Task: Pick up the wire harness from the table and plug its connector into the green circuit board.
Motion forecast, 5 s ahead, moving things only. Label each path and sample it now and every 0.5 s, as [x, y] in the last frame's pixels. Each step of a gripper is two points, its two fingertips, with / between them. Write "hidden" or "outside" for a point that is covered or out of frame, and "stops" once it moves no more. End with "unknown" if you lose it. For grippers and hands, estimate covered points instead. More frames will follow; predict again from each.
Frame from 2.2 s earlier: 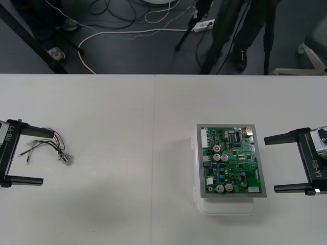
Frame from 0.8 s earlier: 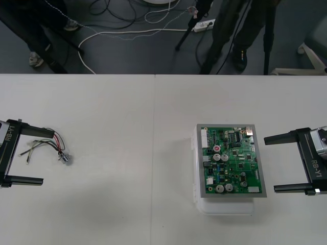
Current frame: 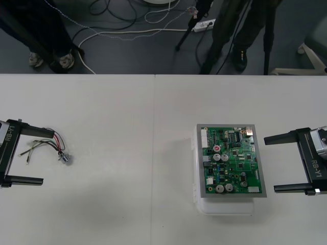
robot's left gripper: [39, 181]/[50, 139] [39, 181]/[50, 139] [39, 181]/[50, 139] [39, 181]/[50, 139] [39, 181]/[50, 139] [39, 181]/[50, 139] [47, 186]/[57, 145] [40, 185]/[50, 145] [21, 184]/[35, 145] [8, 178]/[24, 143] outside/[15, 136]
robot's right gripper: [272, 184]/[264, 142] [272, 184]/[264, 142] [266, 192]/[257, 151] [268, 186]/[260, 144] [284, 178]/[275, 138] [306, 162]/[299, 122] [311, 158]/[308, 115] [307, 161]/[302, 117] [304, 169]/[296, 121] [299, 177]/[290, 129] [302, 187]/[292, 137]

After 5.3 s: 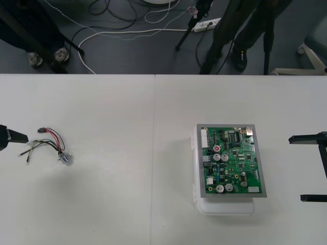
robot's left gripper: outside/[21, 142] outside/[24, 152] [4, 153]/[23, 173] [23, 145]/[21, 178] [42, 152]/[31, 182] [54, 149]/[37, 175] [55, 144]/[38, 168] [66, 149]/[48, 170] [67, 150]/[48, 168] stops
robot's right gripper: [300, 191]/[290, 141] [300, 190]/[291, 142] [301, 189]/[292, 142] [299, 192]/[288, 144] [301, 188]/[290, 140] [299, 188]/[290, 138] [299, 185]/[291, 135] [299, 181]/[292, 132] [298, 179]/[291, 130] stops

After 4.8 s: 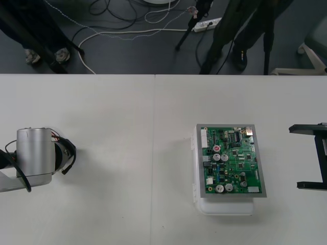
wire harness: [48, 146] [48, 145] [49, 145] hidden [33, 135] [18, 131] [19, 123] [52, 112] [78, 105] [96, 110] [112, 118]
robot's left gripper: [66, 151]/[49, 166] [63, 156]/[54, 163] [62, 157]/[54, 164] [60, 145]/[54, 152] [51, 133]/[47, 143] [25, 120]/[24, 131] [16, 104]/[19, 114] [39, 90]/[45, 91] [58, 86]/[59, 78] [69, 97]/[67, 85] [81, 116]/[77, 102]

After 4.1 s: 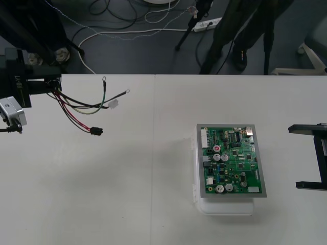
wire harness: [83, 104] [99, 112] [115, 120] [131, 128] [155, 149] [174, 168] [169, 175] [164, 180] [167, 183] [173, 188] [176, 188]
robot's left gripper: [59, 87]/[59, 76] [72, 101]/[70, 87] [84, 121]/[81, 107] [114, 157]/[115, 143] [150, 188]/[154, 172] [154, 211]/[161, 196] [150, 224]/[160, 214] [132, 225]/[144, 216] [133, 225]/[145, 220] [136, 232]/[148, 226] [139, 232]/[152, 225]
robot's right gripper: [297, 178]/[290, 130] [297, 178]/[290, 130] [297, 178]/[290, 130] [297, 178]/[290, 130] [297, 178]/[290, 130] [297, 178]/[290, 130] [297, 178]/[290, 130] [288, 184]/[274, 134] [286, 167]/[266, 119] [271, 158]/[247, 111] [259, 167]/[228, 120]

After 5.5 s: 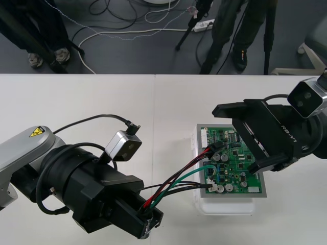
wire harness: [178, 188] [178, 188] [178, 188] [178, 188] [178, 188] [179, 190] [180, 194] [180, 194] [185, 191] [189, 185] [211, 170]
robot's left gripper: [141, 232]/[153, 226] [141, 232]/[153, 226] [141, 233]/[153, 226] [141, 233]/[153, 226] [141, 233]/[153, 226] [141, 233]/[153, 226] [141, 233]/[153, 226] [141, 233]/[153, 226] [127, 239]/[162, 220] [129, 234]/[163, 216] [119, 184]/[146, 165]
robot's right gripper: [250, 162]/[218, 113] [245, 180]/[202, 127] [244, 201]/[194, 143] [248, 200]/[194, 142] [257, 192]/[200, 134] [252, 186]/[203, 135] [228, 162]/[222, 156] [228, 161]/[222, 155] [228, 161]/[222, 155] [237, 156]/[232, 150] [256, 148]/[251, 142]

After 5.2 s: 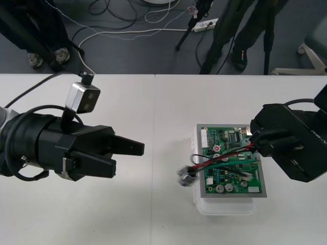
wire harness: [218, 164] [231, 157] [224, 150] [208, 142] [198, 143] [193, 142] [190, 141] stops
robot's left gripper: [112, 172]/[139, 154] [102, 146]/[123, 128] [108, 128]/[120, 108] [119, 113]/[127, 90] [121, 120]/[131, 87] [128, 129]/[137, 87] [146, 154]/[157, 108] [163, 158]/[170, 108] [172, 154]/[177, 105] [177, 156]/[183, 105] [183, 158]/[190, 106]
robot's right gripper: [262, 145]/[257, 139] [277, 139]/[272, 133] [249, 124]/[247, 119] [227, 121]/[226, 116] [212, 132]/[212, 126] [202, 129]/[203, 123] [198, 128]/[199, 122] stops

